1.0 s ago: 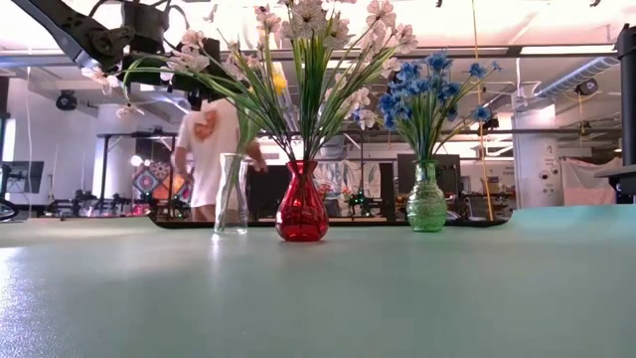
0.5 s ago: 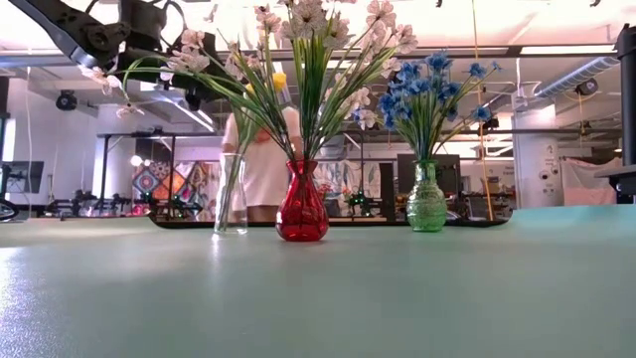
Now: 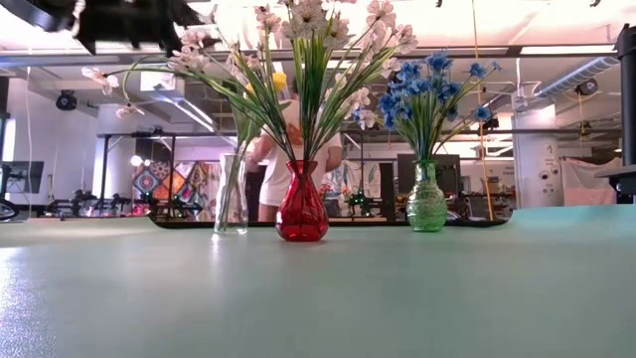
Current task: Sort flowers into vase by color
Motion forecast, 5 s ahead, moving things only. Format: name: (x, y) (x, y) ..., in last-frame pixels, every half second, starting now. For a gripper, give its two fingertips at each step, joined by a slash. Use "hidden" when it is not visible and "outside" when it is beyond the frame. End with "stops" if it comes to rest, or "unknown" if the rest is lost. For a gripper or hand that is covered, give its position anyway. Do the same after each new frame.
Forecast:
robot's left gripper: (227, 49)/(226, 36) outside outside outside outside (28, 51)/outside (46, 28)/(45, 27) (88, 58)/(88, 58) (128, 88)/(128, 88) (134, 91)/(134, 91) (134, 91)/(134, 91)
robot's right gripper: outside outside outside outside outside outside outside (521, 9)/(512, 27) (505, 49)/(503, 65) (505, 52)/(503, 67) (505, 90)/(502, 102)

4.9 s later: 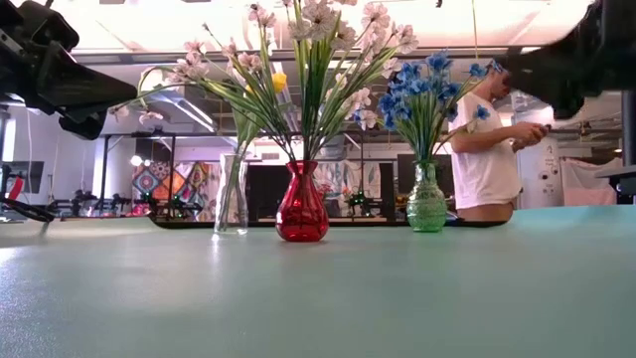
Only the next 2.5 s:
robot's right gripper: (506, 70)/(503, 84) (501, 94)/(495, 105) (501, 104)/(491, 113) (498, 125)/(489, 134) stops

